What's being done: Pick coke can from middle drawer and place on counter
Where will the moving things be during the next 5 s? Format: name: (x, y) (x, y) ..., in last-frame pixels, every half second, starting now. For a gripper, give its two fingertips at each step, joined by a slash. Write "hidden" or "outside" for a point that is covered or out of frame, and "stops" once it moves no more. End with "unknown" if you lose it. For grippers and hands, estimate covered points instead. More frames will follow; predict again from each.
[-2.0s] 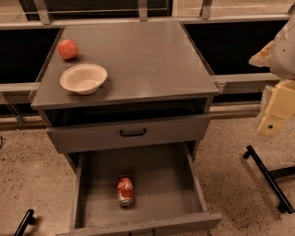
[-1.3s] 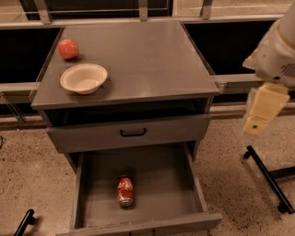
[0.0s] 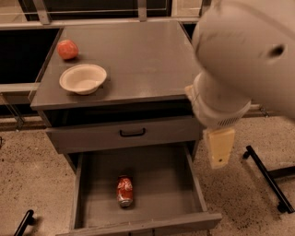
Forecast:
robot gripper with yellow fingers: (186, 89)/(218, 166) (175, 101)/(214, 173) (160, 120)/(206, 178) (144, 142)/(195, 182) (127, 165)/(184, 185) (112, 174)/(165, 178) (110, 177)/(160, 175) (106, 181)/(153, 174) (104, 189)/(147, 178) (103, 193)/(145, 183) (105, 194)/(140, 187)

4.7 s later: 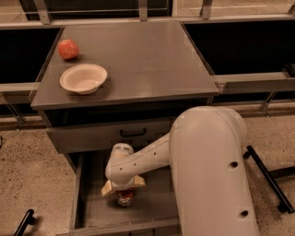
red coke can: (125, 190) (123, 189) (121, 188) (124, 184) (135, 178) (141, 176) (147, 169) (155, 152) (164, 120) (166, 72) (172, 52)
robot gripper with yellow fingers: (103, 195)/(144, 185) (106, 194)/(138, 188) (108, 192)/(133, 191) (114, 188)/(132, 189) (124, 184)/(142, 184) (130, 181)/(148, 181) (136, 175)/(153, 175) (144, 160)/(161, 159) (151, 127)/(171, 127) (151, 77)/(178, 81) (156, 53)/(183, 59)

